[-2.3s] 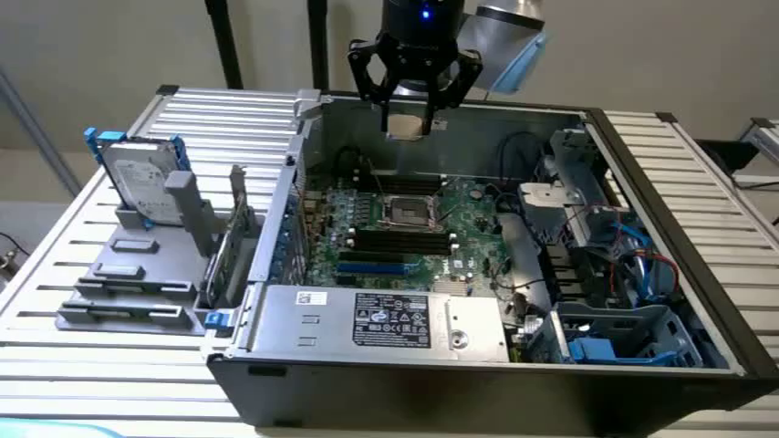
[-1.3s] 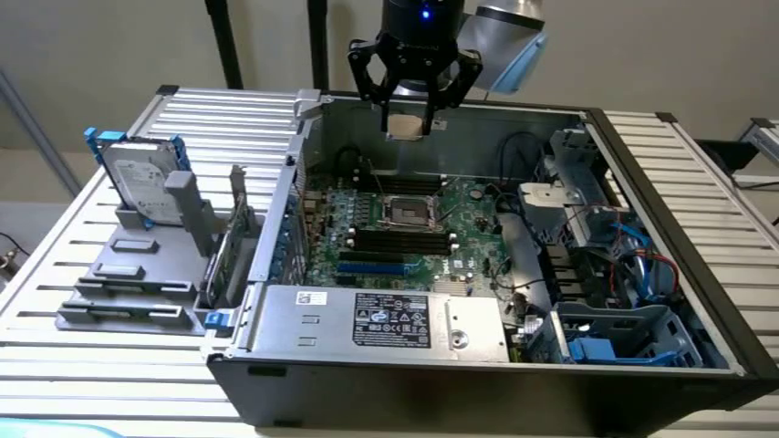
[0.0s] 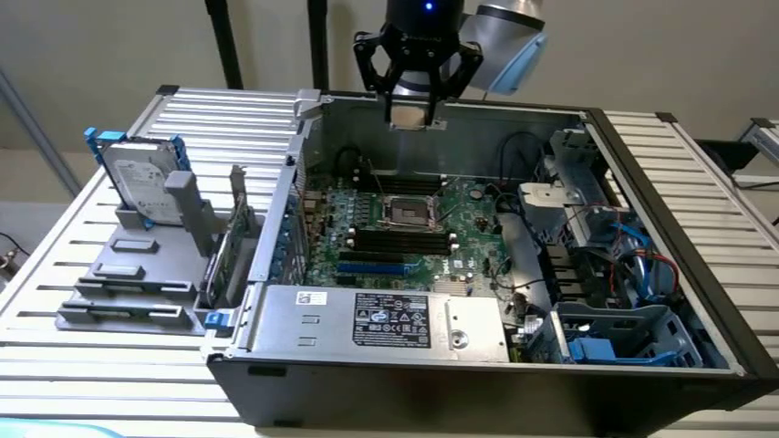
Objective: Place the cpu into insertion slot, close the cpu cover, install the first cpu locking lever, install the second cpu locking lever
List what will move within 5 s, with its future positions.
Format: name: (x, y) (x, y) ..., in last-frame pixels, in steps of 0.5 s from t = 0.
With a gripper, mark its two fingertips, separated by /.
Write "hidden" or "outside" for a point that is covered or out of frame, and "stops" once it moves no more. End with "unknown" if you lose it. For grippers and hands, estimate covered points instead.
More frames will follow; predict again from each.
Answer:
silver cpu chip: (408, 118) (414, 120) (420, 122) (424, 123) stops
gripper: (425, 121)/(391, 117) (433, 121)/(399, 117) (440, 124)/(406, 121) (440, 127)/(407, 123) (440, 129)/(407, 123) (440, 131)/(407, 123) stops

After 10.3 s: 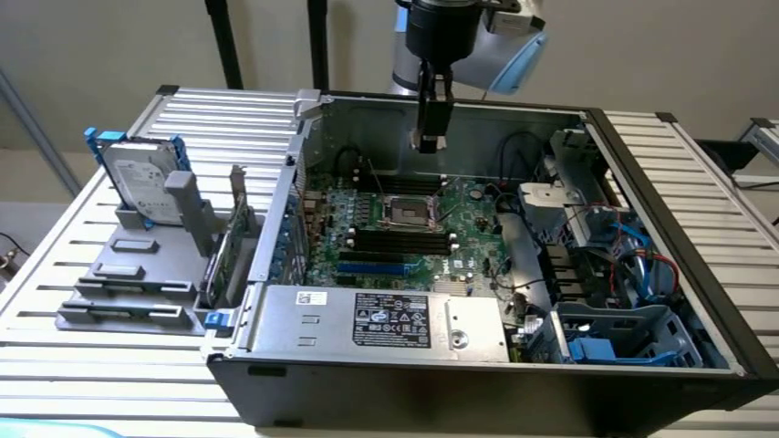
silver cpu chip: (427, 140) (427, 145) (426, 151) (425, 156) (423, 161) (422, 167) (421, 172) (419, 178) (418, 183) (417, 189) (416, 195)
gripper: (427, 151)/(425, 132) (426, 156)/(424, 137) (425, 162)/(423, 143) (423, 167)/(421, 148) (422, 174)/(420, 154) (420, 179)/(418, 159) (419, 185)/(418, 165) (419, 190)/(417, 170) (418, 195)/(416, 175) (417, 200)/(415, 180) (416, 206)/(414, 186)

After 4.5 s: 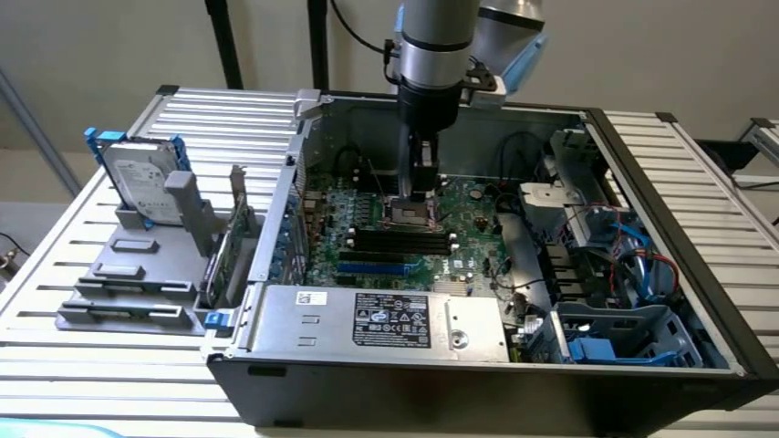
silver cpu chip: (417, 189) (416, 195) (414, 199) (413, 202) (413, 204) (412, 206) stops
gripper: (417, 200)/(415, 180) (416, 206)/(414, 186) (415, 212)/(413, 191) (414, 215)/(412, 194) (412, 216)/(411, 195) stops

